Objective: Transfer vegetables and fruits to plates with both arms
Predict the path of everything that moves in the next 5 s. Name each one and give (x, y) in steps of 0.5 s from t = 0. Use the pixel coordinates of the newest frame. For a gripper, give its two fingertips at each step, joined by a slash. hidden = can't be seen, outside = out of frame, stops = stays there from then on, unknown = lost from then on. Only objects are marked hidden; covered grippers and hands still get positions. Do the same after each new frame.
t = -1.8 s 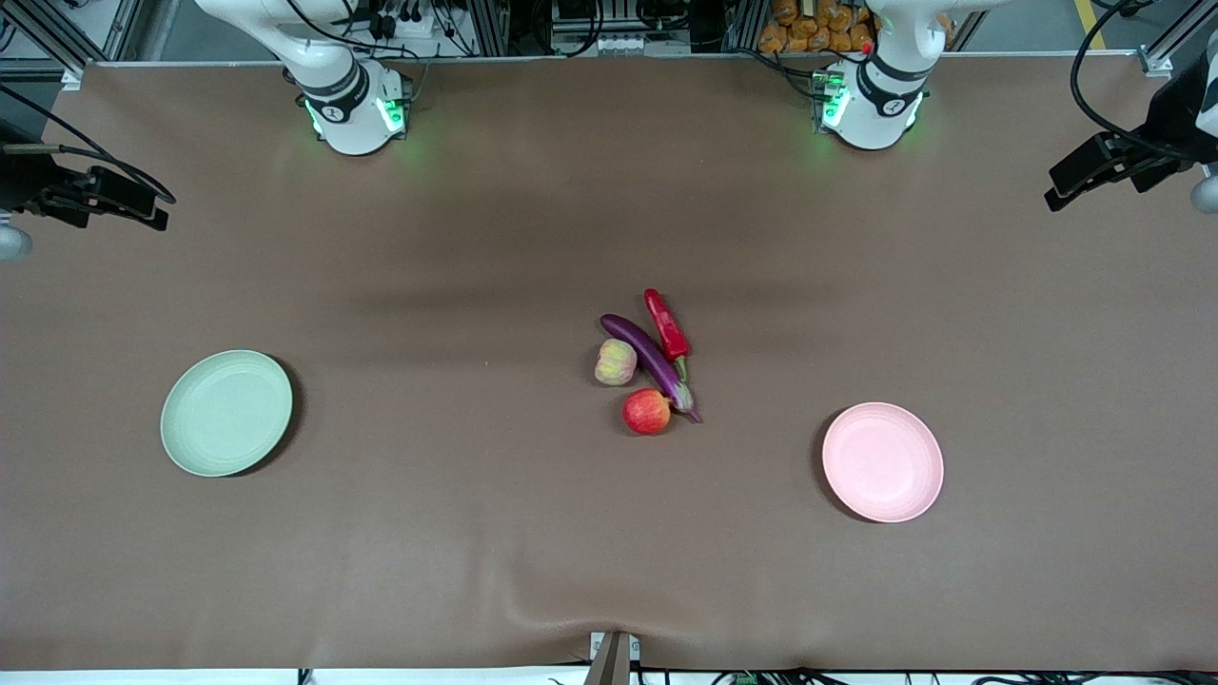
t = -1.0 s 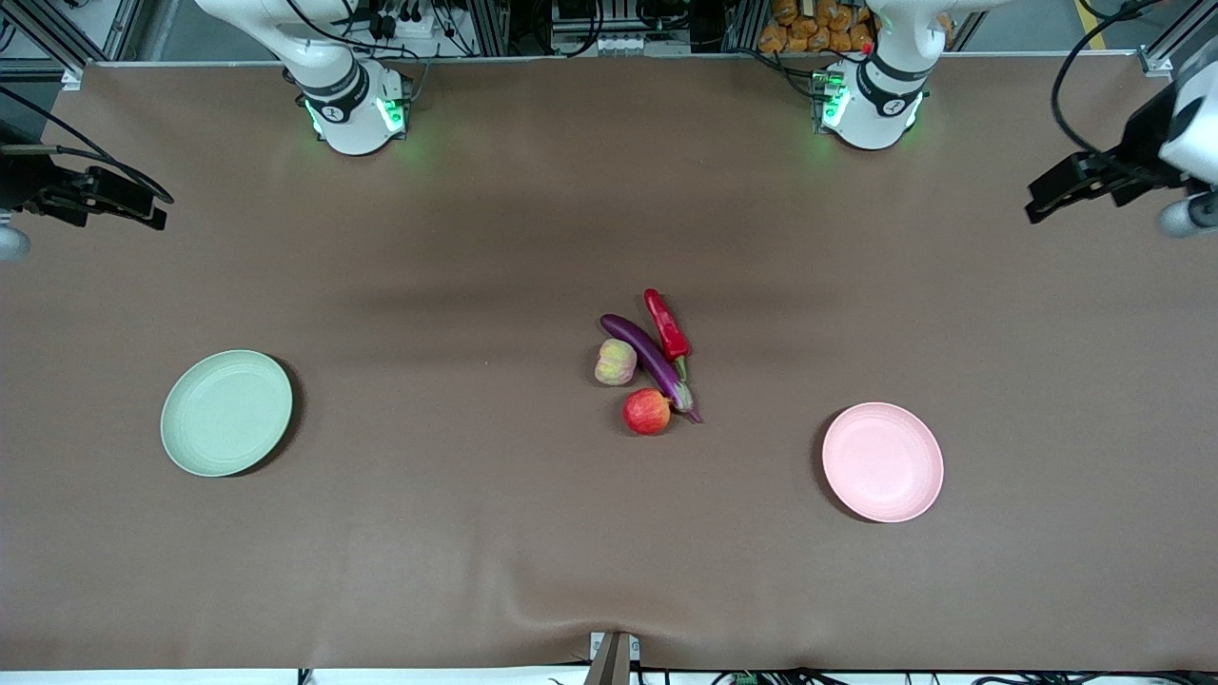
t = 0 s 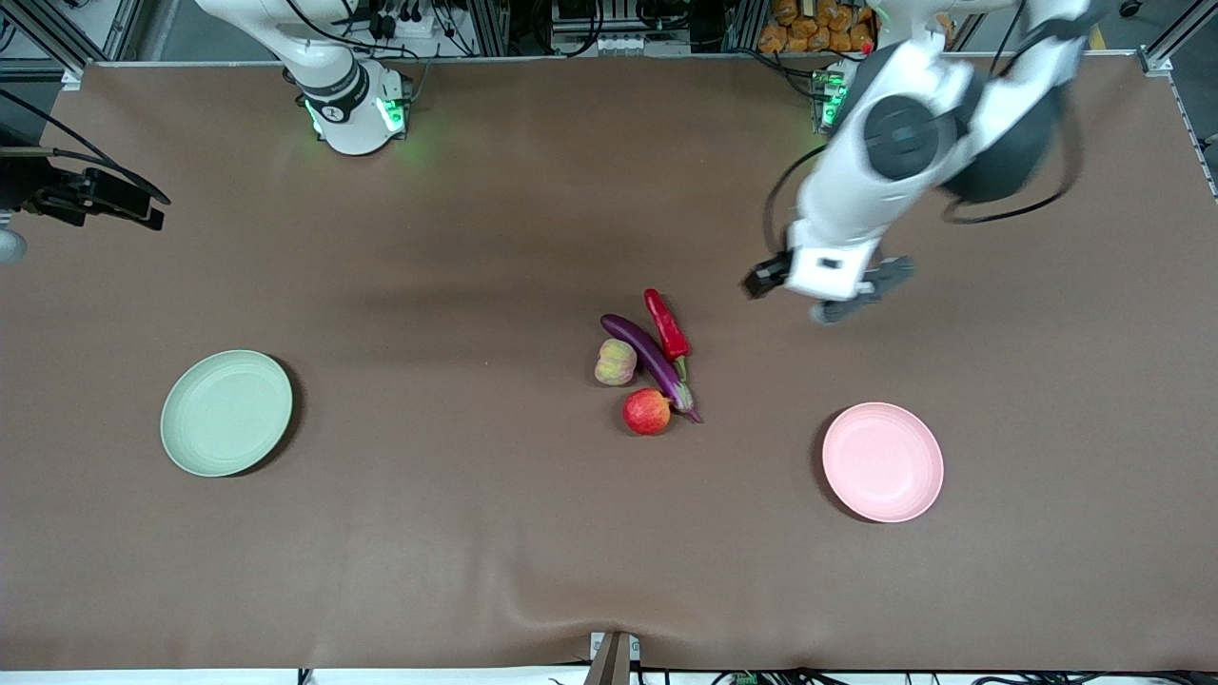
red chili pepper: (668, 329) (668, 329) (670, 334) (672, 338) (772, 382) (890, 422) (919, 447) stops
robot's left gripper: (756, 293)/(807, 262) (669, 318)/(707, 286) (659, 337)/(690, 314) (665, 339)/(678, 329) (763, 384)/(778, 374) (895, 430)/(912, 422) (917, 452)/(933, 443) (901, 457)/(932, 442) (892, 461)/(938, 437) (820, 438)/(857, 402) (725, 413)/(755, 373)
robot's right gripper: (89, 220)/(160, 223) (88, 220)/(160, 223) (85, 226)/(156, 229) (113, 255)/(179, 253) (241, 322)/(304, 311) (356, 361)/(413, 347) (472, 365)/(527, 362) (539, 364)/(590, 370) (582, 355)/(630, 367) (587, 357)/(635, 368) (596, 363)/(629, 370)

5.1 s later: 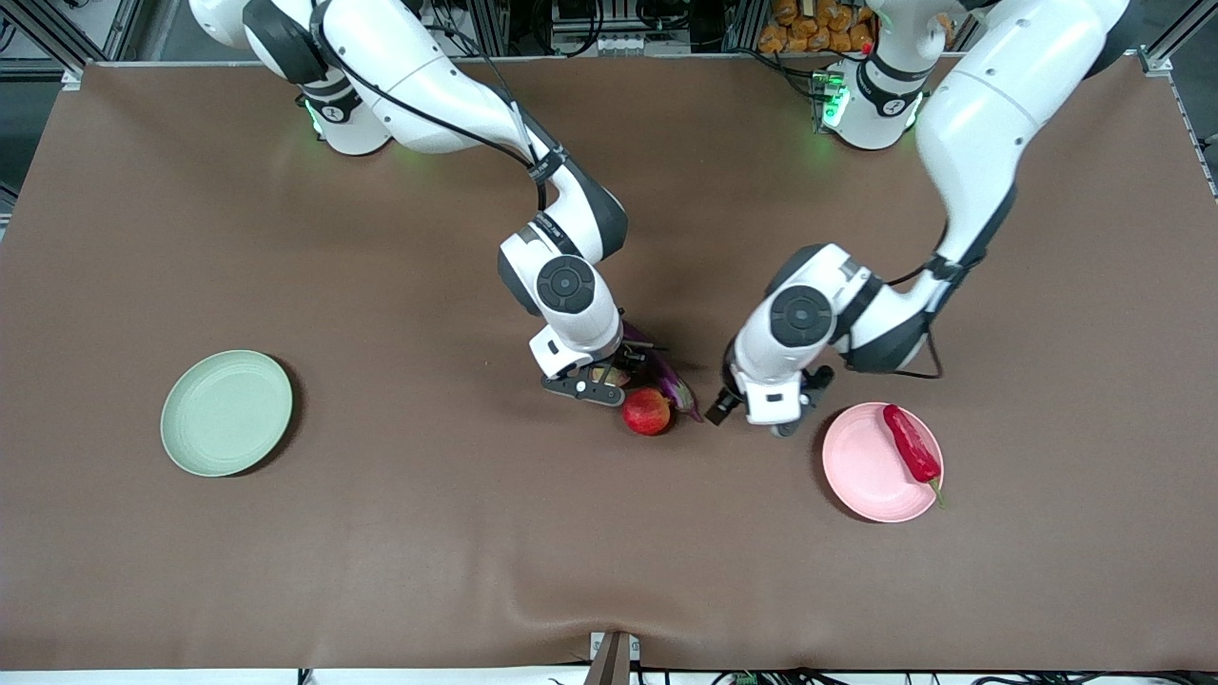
purple eggplant: (651, 362) (647, 362) (645, 360) (652, 362) (659, 364) (681, 366) (799, 379) (881, 419) (885, 451) (891, 459) (893, 460)
yellow-green peach: (611, 367) (548, 400) (429, 411) (354, 410) (278, 408) (221, 407) (244, 405) hidden (234, 429) stops
robot's left gripper: (718, 411)/(748, 371) (686, 408)/(713, 369) (680, 412)/(706, 375) (681, 412)/(705, 378) (686, 405)/(695, 391) (716, 416)/(725, 403) (840, 440)/(851, 428) (929, 480)/(939, 468) (922, 515)/(930, 503) (927, 529)/(942, 506) (935, 487)/(971, 451)
robot's right gripper: (595, 364)/(628, 371) (528, 395)/(563, 407) (414, 413)/(451, 425) (311, 404)/(348, 405) (206, 410)/(239, 396) (197, 421)/(227, 397) (244, 449)/(282, 411) (345, 434)/(393, 416) (480, 431)/(532, 427) (572, 429)/(625, 420) (613, 425)/(663, 407)

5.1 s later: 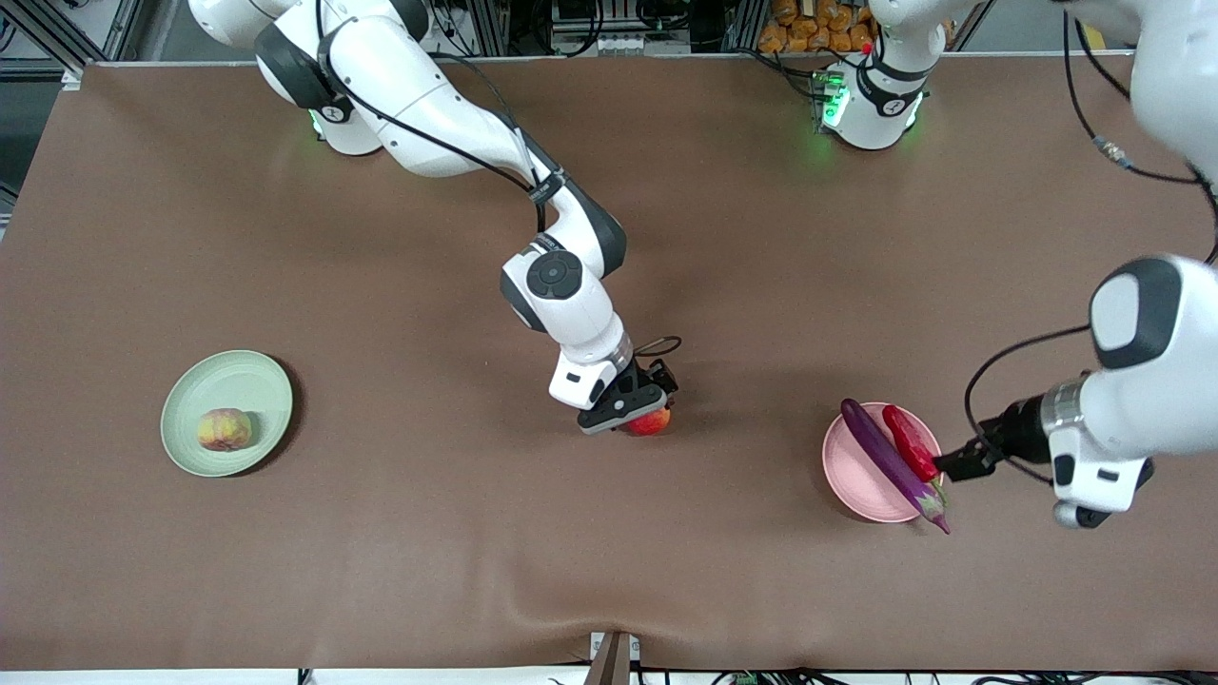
red pomegranate: (647, 411) (652, 413) (646, 424) (531, 459) (339, 454) (214, 431) (181, 392) (194, 388) stops
robot's left gripper: (942, 462)/(985, 428) (1027, 354)/(1101, 335) (1093, 290)/(1175, 278) (1057, 241)/(1138, 227) (1059, 216)/(1140, 201) (1051, 198)/(1133, 184) (1060, 198)/(1142, 184) (1058, 204)/(1139, 189) (1060, 209)/(1140, 194) (1066, 200)/(1147, 185) (1066, 190)/(1146, 175)
robot's right gripper: (615, 425)/(664, 406) (626, 415)/(673, 395) (625, 431)/(666, 414) (507, 468)/(558, 461) (311, 456)/(363, 451) (188, 434)/(231, 413) (164, 402)/(199, 376) (177, 404)/(209, 376) (170, 404)/(210, 374) (181, 359)/(237, 344) (133, 272)/(202, 268)

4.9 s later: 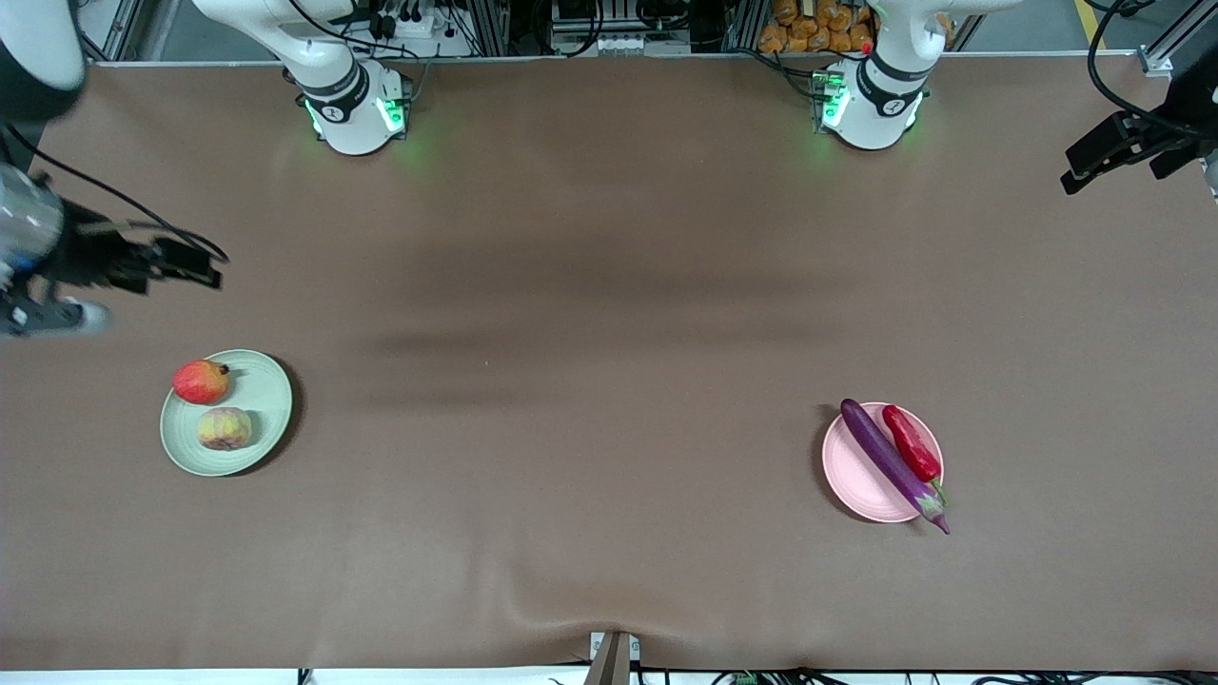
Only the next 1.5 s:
robot's right gripper: (152, 288)/(219, 283) (77, 235)/(147, 237) (60, 229)/(133, 232) (53, 233)/(127, 236)

